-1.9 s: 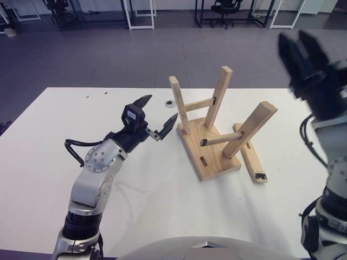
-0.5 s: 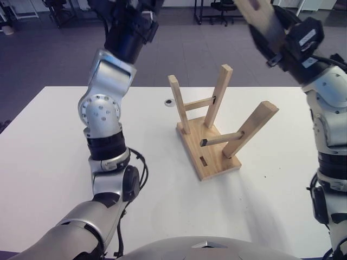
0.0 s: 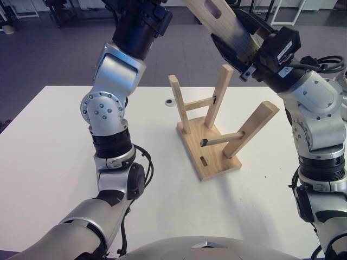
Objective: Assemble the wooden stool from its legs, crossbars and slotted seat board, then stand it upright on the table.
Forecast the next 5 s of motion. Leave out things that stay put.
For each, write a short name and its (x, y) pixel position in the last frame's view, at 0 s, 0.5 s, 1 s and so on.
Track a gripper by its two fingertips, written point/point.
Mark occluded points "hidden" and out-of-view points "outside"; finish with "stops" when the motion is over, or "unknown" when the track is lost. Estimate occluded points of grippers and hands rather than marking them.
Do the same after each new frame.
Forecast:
wooden stool assembly: (214, 133) (214, 133) (214, 133) (206, 134) (197, 132) (188, 129) (187, 129) (189, 130) (195, 133) (196, 134) (198, 132)
slotted wooden leg: (210, 6) (204, 14) (160, 28) (146, 106) (148, 126) (150, 127) (153, 128) (156, 129) (165, 135) (168, 138) (170, 136)
left gripper: (155, 0)/(179, 0) (154, 0)/(177, 0) (120, 0)/(138, 0) (125, 84)/(136, 80) (133, 106)/(143, 101) (138, 108)/(149, 103) (147, 114)/(158, 110) (156, 122)/(169, 120) (159, 102)/(179, 108) (164, 83)/(183, 94) (161, 26)/(184, 37)
right gripper: (211, 34)/(234, 9) (207, 42)/(228, 16) (255, 32)/(284, 8) (231, 133)/(244, 115) (214, 158)/(221, 141) (203, 157)/(210, 140) (202, 157)/(209, 139) (204, 157)/(211, 139) (243, 124)/(261, 114) (226, 92)/(242, 85) (271, 22)/(281, 24)

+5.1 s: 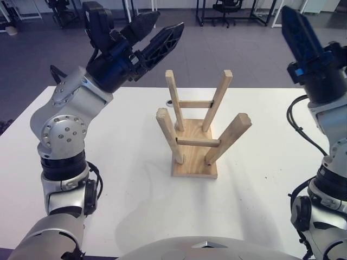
wooden stool assembly: (198, 132) (194, 136) (189, 141) (184, 145) (187, 147) (189, 148) (191, 147) (189, 140) (187, 133) (184, 142) (192, 147)
slotted wooden leg: (170, 136) (162, 136) (153, 136) (145, 135) (153, 134) (160, 133) (166, 131) (161, 125) (156, 119) hidden (155, 181)
left gripper: (159, 12)/(184, 23) (152, 64)/(171, 77) (145, 115)/(159, 131) (138, 167)/(146, 185) (135, 160)/(145, 178) (133, 153)/(143, 172) (131, 146)/(143, 166) (134, 144)/(145, 161) (137, 141)/(147, 156) (126, 144)/(130, 141) (141, 126)/(146, 119)
right gripper: (284, 6)/(293, 10) (261, 49)/(270, 46) (238, 91)/(248, 82) (215, 134)/(226, 119) (224, 148)/(232, 131) (234, 161)/(239, 143) (241, 171)/(244, 152) (237, 164)/(242, 148) (233, 158)/(239, 143) (244, 134)/(246, 138) (262, 127)/(252, 138)

